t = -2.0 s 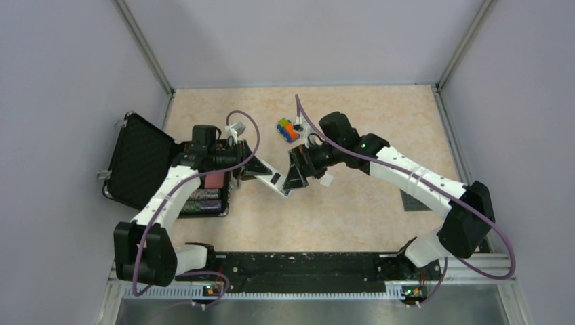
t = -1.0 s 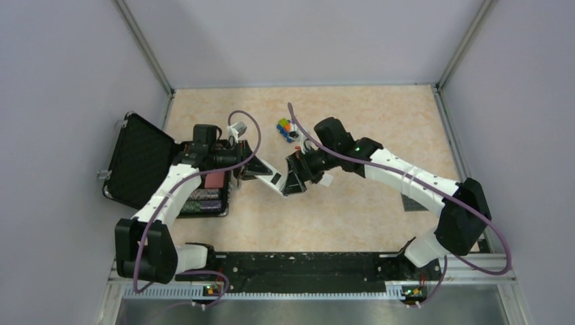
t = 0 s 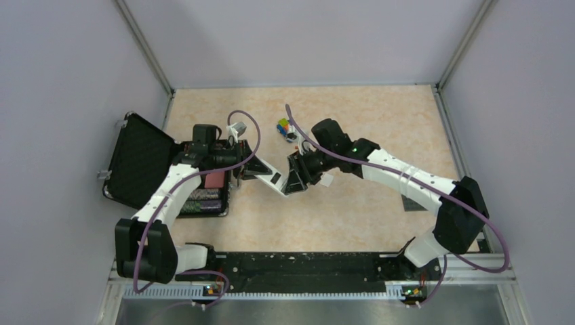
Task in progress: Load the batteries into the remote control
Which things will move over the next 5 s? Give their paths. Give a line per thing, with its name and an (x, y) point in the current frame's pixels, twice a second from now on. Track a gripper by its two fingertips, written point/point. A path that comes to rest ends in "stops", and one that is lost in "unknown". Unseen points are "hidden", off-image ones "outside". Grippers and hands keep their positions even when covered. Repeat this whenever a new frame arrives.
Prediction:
white remote control: (271, 177) (271, 177) (270, 177) (270, 174) (270, 171) (270, 169) (271, 168) (271, 166) (271, 163) stops
robot's left gripper: (271, 174)/(272, 172) (270, 174)/(272, 172) (270, 174)/(272, 172) (270, 170)/(271, 168) (270, 166)/(271, 164) (270, 165)/(271, 163) (270, 164)/(271, 163) (270, 162)/(271, 161) (269, 159)/(270, 157) stops
robot's right gripper: (285, 192)/(292, 186) (284, 192)/(290, 187) (282, 192)/(289, 188) (282, 188)/(288, 184) (282, 186)/(287, 182) (282, 185)/(287, 180) (283, 185)/(288, 178) (284, 182)/(288, 177) (284, 177)/(291, 174) (284, 175)/(292, 176) (284, 171)/(292, 174)

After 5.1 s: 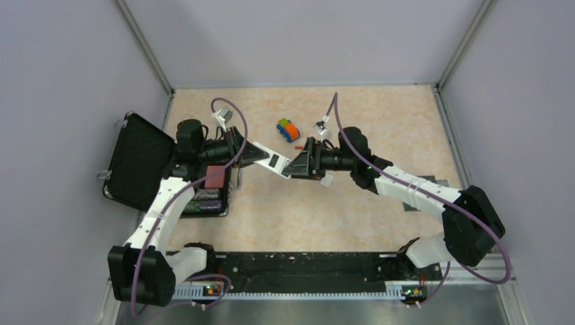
white remote control: (271, 160) (272, 168) (270, 176) (266, 179) (263, 179) (252, 173) (244, 167) (241, 164) (240, 163) (243, 163) (249, 153)
blue battery: (287, 170) (288, 177) (287, 185) (283, 187) (280, 184) (271, 176) (264, 168) (260, 165) (259, 164) (262, 163) (268, 151)
robot's left gripper: (269, 157)/(269, 155) (268, 166)/(269, 164) (267, 170)/(269, 169) (261, 177)/(262, 180) (261, 180)/(262, 183) (250, 168)/(253, 170) (243, 165)/(247, 165) (240, 162)/(244, 162) (239, 162)/(243, 162) (240, 162)/(243, 162) (245, 151)/(247, 150)
robot's right gripper: (284, 171)/(292, 174) (286, 172)/(298, 176) (288, 163)/(300, 163) (293, 166)/(307, 165) (297, 163)/(313, 163) (297, 154)/(308, 160) (287, 143)/(300, 142) (295, 154)/(303, 143) (299, 149)/(302, 145) (309, 162)/(309, 162) (307, 141)/(308, 141)

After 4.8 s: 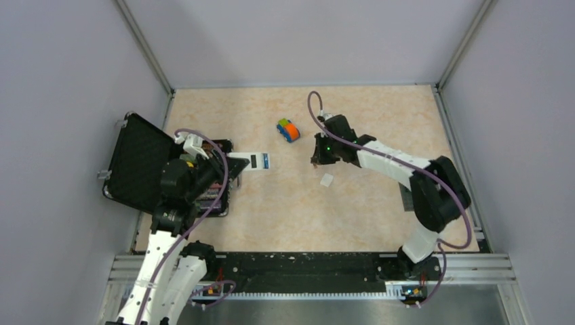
white remote control: (246, 162) (251, 149) (252, 144) (254, 139) (254, 138) (254, 139) (255, 141) (259, 146) (265, 150) stops
blue battery: (266, 161) hidden hidden hidden hidden hidden hidden hidden (289, 151) stops
red battery: (314, 164) (299, 137) (287, 131) (275, 124) (270, 124) (270, 128) (270, 129) hidden (286, 150) stops
robot's left gripper: (244, 160)/(247, 159) (248, 143)/(249, 141) (251, 137)/(251, 135) (251, 137)/(251, 135) (251, 138)/(250, 135) (251, 138)/(250, 136) (251, 139)/(251, 137) (258, 147)/(258, 144) (263, 151)/(263, 148) stops
robot's right gripper: (313, 160)/(314, 160) (288, 133)/(289, 132) (271, 123)/(272, 122) (269, 125)/(270, 124) (269, 126)/(271, 125) (269, 129)/(272, 128) (266, 130)/(274, 128) (272, 132)/(297, 114) (296, 175)/(302, 141) (286, 177)/(289, 144) (283, 171)/(288, 140)

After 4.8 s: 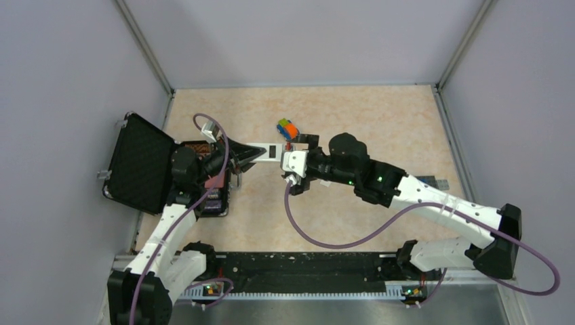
blue battery: (291, 149) hidden hidden hidden hidden hidden (293, 154) (294, 156) (295, 158) stops
red battery: (288, 149) (288, 149) (288, 150) (288, 151) (288, 152) (289, 153) (289, 154) (290, 155) (292, 157) stops
robot's right gripper: (282, 174)/(286, 141) (283, 170)/(288, 141) (283, 170)/(286, 144) (284, 167)/(287, 147) (286, 164)/(288, 146) (288, 164)/(289, 147) (289, 162)/(289, 147) (291, 164)/(290, 149) (294, 166)/(292, 150) (295, 171)/(293, 154) (295, 172)/(294, 155)

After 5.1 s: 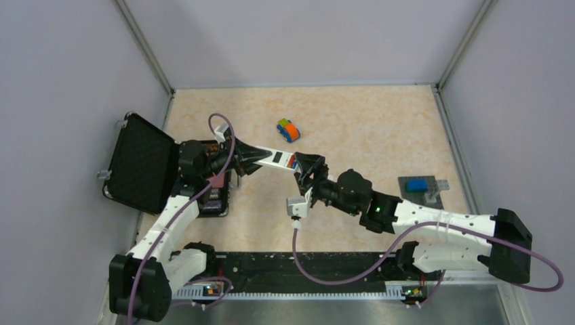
white remote control: (275, 159) (267, 151) (260, 144) (258, 139) (257, 138) (257, 137) (257, 138) (256, 137) (254, 132) (254, 137) (253, 144)
blue battery: (296, 163) (287, 154) (280, 146) (278, 141) (278, 140) (278, 139) (278, 139) (277, 137) (276, 135) (275, 141) (274, 147)
red battery: (292, 162) (283, 153) (277, 145) (274, 141) (273, 140) (273, 138) (274, 139) (273, 137) (272, 134) (271, 140) (270, 146)
robot's left gripper: (271, 155)/(271, 151) (264, 148)/(264, 145) (253, 139)/(253, 137) (252, 137)/(252, 134) (252, 135)/(251, 132) (252, 135)/(251, 132) (252, 136)/(251, 133) (252, 135)/(251, 132) (250, 130)/(249, 127) (248, 128)/(247, 126) (248, 139)/(248, 137)
robot's right gripper: (294, 173)/(294, 155) (297, 184)/(299, 161) (279, 159)/(302, 133) (289, 136)/(304, 143) (276, 136)/(285, 149) (273, 131)/(279, 138) (274, 130)/(278, 133) (274, 130)/(276, 132) (272, 128)/(275, 129) (266, 130)/(272, 135) (275, 116)/(290, 125)

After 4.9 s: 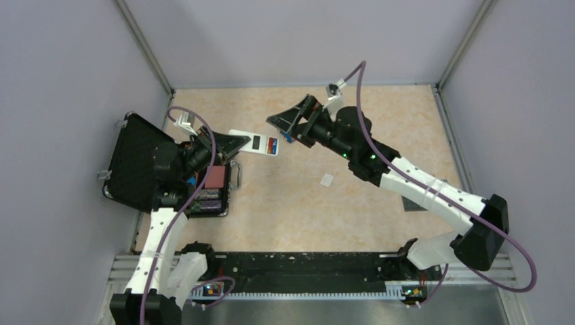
white remote control: (253, 143) (252, 149) (251, 155) (250, 160) (246, 159) (247, 163) (255, 175) (261, 182) stops
blue battery: (274, 146) (272, 153) (271, 160) (269, 166) (264, 164) (265, 169) (268, 175) hidden hidden hidden hidden
red battery: (270, 145) (269, 152) (267, 159) (265, 164) (261, 163) (261, 168) (264, 173) hidden hidden hidden hidden
robot's left gripper: (248, 139)/(248, 137) (248, 147)/(249, 145) (247, 152)/(249, 150) (245, 157)/(247, 155) (240, 156)/(242, 153) (242, 159)/(243, 157) (252, 169)/(254, 167) (261, 177)/(263, 175) stops
robot's right gripper: (269, 118)/(284, 128) (317, 132)/(341, 140) (322, 181)/(345, 172) (322, 183)/(336, 168) (326, 184)/(334, 174) (326, 185)/(332, 176) (296, 197)/(300, 186) (278, 197)/(283, 185) stops

